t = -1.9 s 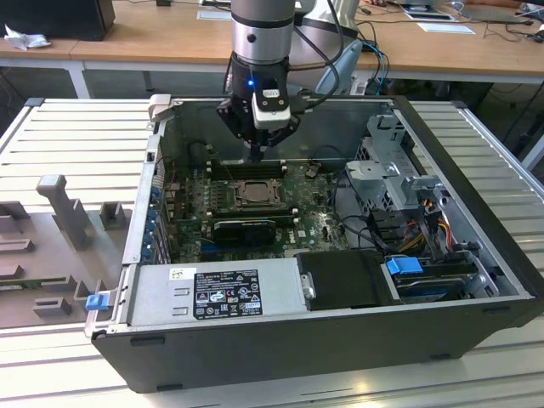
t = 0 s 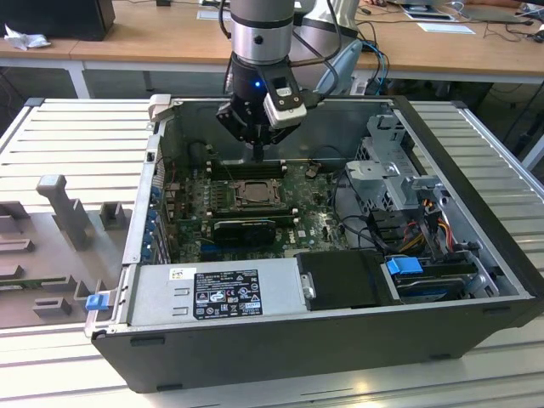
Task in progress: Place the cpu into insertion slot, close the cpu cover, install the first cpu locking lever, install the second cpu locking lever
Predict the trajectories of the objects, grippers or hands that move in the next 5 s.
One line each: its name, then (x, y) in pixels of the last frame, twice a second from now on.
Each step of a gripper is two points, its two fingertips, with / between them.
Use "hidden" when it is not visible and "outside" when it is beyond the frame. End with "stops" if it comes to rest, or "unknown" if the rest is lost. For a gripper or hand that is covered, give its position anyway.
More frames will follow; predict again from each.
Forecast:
gripper: (259, 161)/(259, 161) (260, 161)/(259, 161) (260, 161)/(260, 161) (258, 161)/(258, 161) (257, 161)/(257, 161) (256, 161)/(256, 161) (256, 161)/(255, 161) (254, 162)/(253, 162) (248, 165)/(247, 165) (240, 167)/(239, 167) (234, 169)/(234, 169)

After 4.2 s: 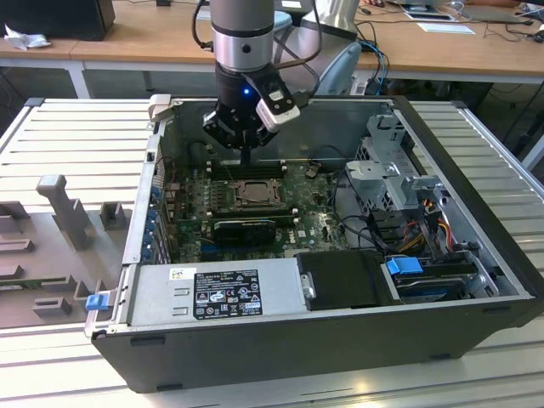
first metal cpu locking lever: (228, 172) (228, 172) (228, 172) (228, 172) (228, 172) (230, 172) (237, 171) (245, 172) (252, 173) stops
gripper: (246, 165)/(246, 165) (237, 168)/(237, 168) (227, 169)/(227, 169) (214, 167)/(214, 167) (213, 163)/(213, 163) (219, 163)/(219, 163) (235, 163)/(235, 163) (248, 164)/(248, 164) (249, 163)/(249, 164) (255, 167)/(254, 167) (256, 167)/(256, 167)

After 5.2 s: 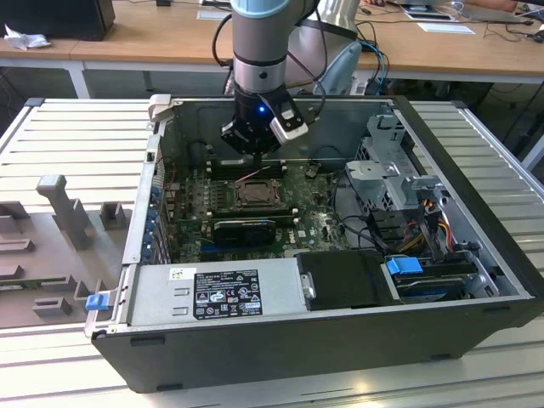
gripper: (258, 167)/(258, 167) (258, 169)/(258, 169) (261, 171)/(261, 171) (263, 173)/(263, 173) (265, 175)/(264, 175) (264, 175)/(264, 175) (264, 176)/(264, 176) (264, 178)/(264, 178) (264, 179)/(264, 179) (264, 174)/(264, 174) (265, 172)/(264, 172)

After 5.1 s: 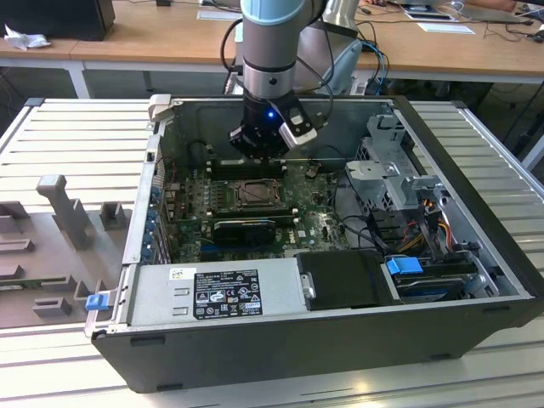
gripper: (265, 172)/(264, 172) (265, 173)/(265, 173) (265, 174)/(265, 174) (266, 178)/(265, 178) (266, 172)/(266, 172) (267, 163)/(267, 163) (268, 172)/(268, 172) (267, 183)/(266, 183) (266, 189)/(266, 189) (258, 197)/(258, 197) (250, 199)/(249, 199)

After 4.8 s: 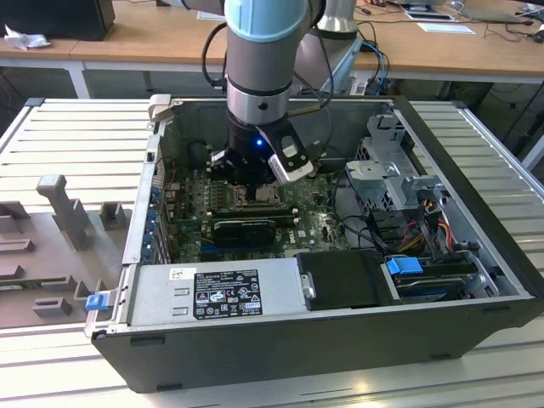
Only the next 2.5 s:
gripper: (252, 198)/(251, 198) (249, 202)/(248, 202) (241, 206)/(241, 206) (237, 207)/(237, 207) stops

